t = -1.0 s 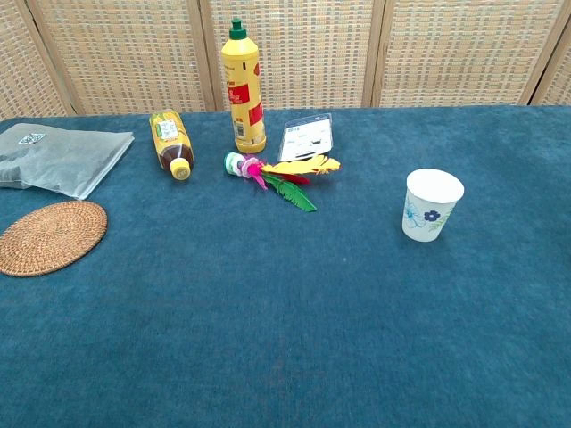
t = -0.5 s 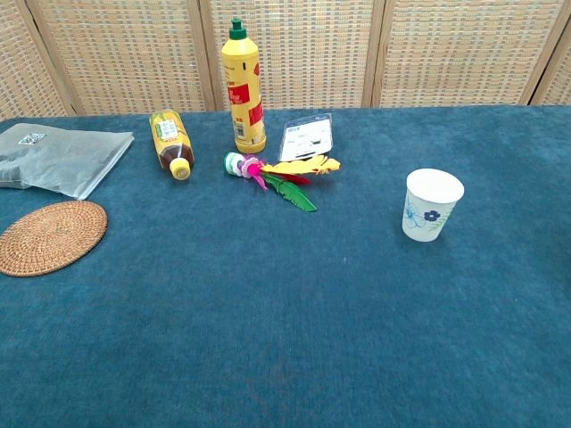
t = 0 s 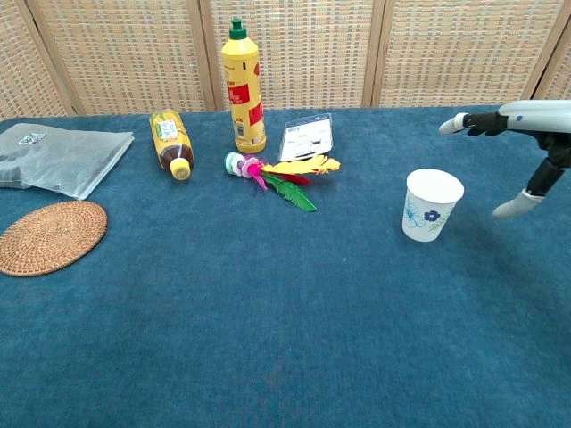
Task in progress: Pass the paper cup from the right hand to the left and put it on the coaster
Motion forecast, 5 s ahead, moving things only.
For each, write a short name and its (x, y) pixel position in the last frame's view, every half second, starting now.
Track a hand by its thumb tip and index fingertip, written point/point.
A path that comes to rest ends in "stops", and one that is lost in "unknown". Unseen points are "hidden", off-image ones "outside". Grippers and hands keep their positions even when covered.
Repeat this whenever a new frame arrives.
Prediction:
white floral paper cup: (431, 204) (431, 204) (368, 195) (271, 212) (236, 223) (244, 225) (244, 225) (244, 225) (243, 225) (221, 213) (127, 171)
right robot hand: (496, 213)/(442, 130) (460, 218)/(419, 154) (391, 201)/(365, 156) (290, 216)/(273, 176) (252, 227)/(232, 181) (308, 212)/(265, 122) (564, 168)/(507, 62) outside outside outside outside
left robot hand: outside outside outside outside outside outside outside (165, 221)/(251, 141) (206, 234)/(278, 170) (208, 229)/(240, 190) (110, 183)/(140, 144)

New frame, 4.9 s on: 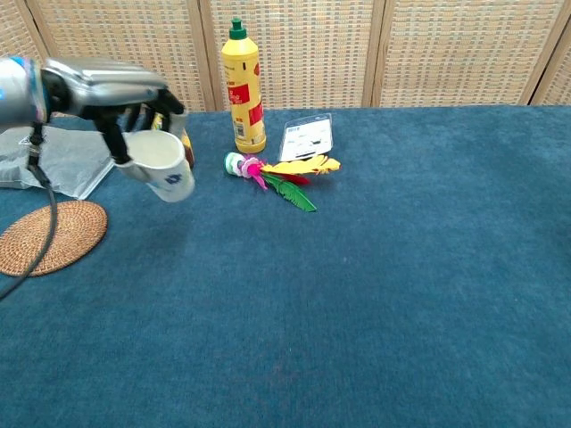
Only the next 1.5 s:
white floral paper cup: (161, 165) (26, 192) (32, 209) (37, 211)
left robot hand: (147, 178)/(175, 138) (2, 202)/(37, 165) (10, 221)/(50, 179) (4, 228)/(76, 163)

